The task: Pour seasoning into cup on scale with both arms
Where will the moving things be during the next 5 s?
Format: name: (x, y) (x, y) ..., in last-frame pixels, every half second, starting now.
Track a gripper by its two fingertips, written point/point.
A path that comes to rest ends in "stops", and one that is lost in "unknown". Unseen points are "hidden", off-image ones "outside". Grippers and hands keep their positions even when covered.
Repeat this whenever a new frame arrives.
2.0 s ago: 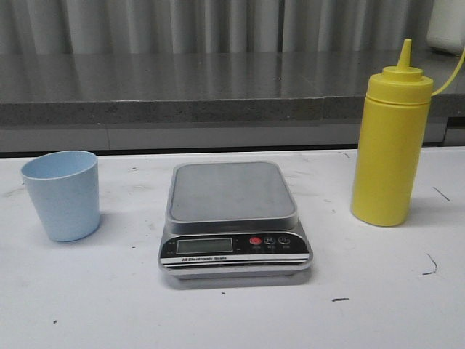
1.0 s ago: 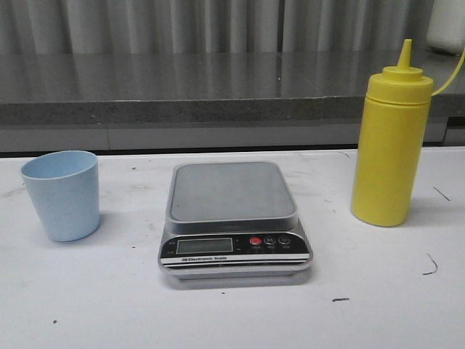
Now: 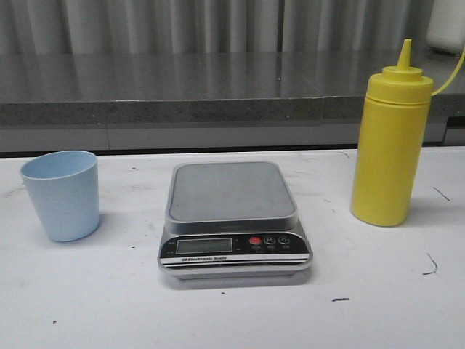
light blue plastic cup: (62, 196) (62, 196) (62, 196) (62, 196) (62, 196) (59, 195) (70, 182) (164, 132) (224, 147) (230, 152) (230, 152)
robot's left gripper: outside outside outside outside/(36, 86) (68, 148)/(111, 161) (78, 189)/(103, 200) (80, 188)/(82, 189) (192, 134)/(193, 135) (254, 152)/(255, 153) (243, 143)/(265, 154) (248, 90)/(271, 98)

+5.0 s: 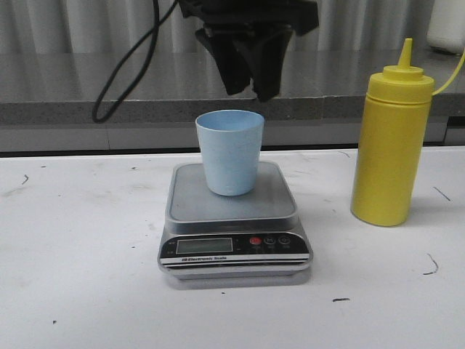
robot's left gripper: (248, 86)/(269, 93) (141, 71)/(141, 71) outside outside stops
robot's right gripper: outside outside outside outside outside outside (418, 155)/outside (379, 182)/(433, 180) (364, 178)/(415, 177) (348, 178)/(395, 178) (350, 178)/(394, 179)

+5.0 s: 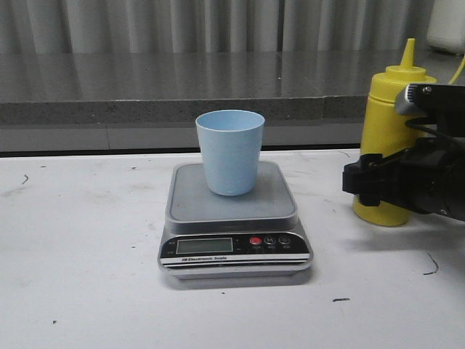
yellow squeeze bottle: (394, 142) (389, 86) (336, 71) (341, 57) (346, 44) (351, 31) (367, 97) (374, 142) stops
robot's right gripper: (349, 178)/(394, 179) (349, 135)/(390, 125) (328, 105)/(343, 64) (324, 91)/(327, 50) (322, 80)/(362, 76) (315, 69)/(355, 68) (334, 147)/(377, 145) (331, 177)/(372, 174) (327, 165)/(377, 162) (387, 221)/(429, 214) (454, 103)/(454, 103)

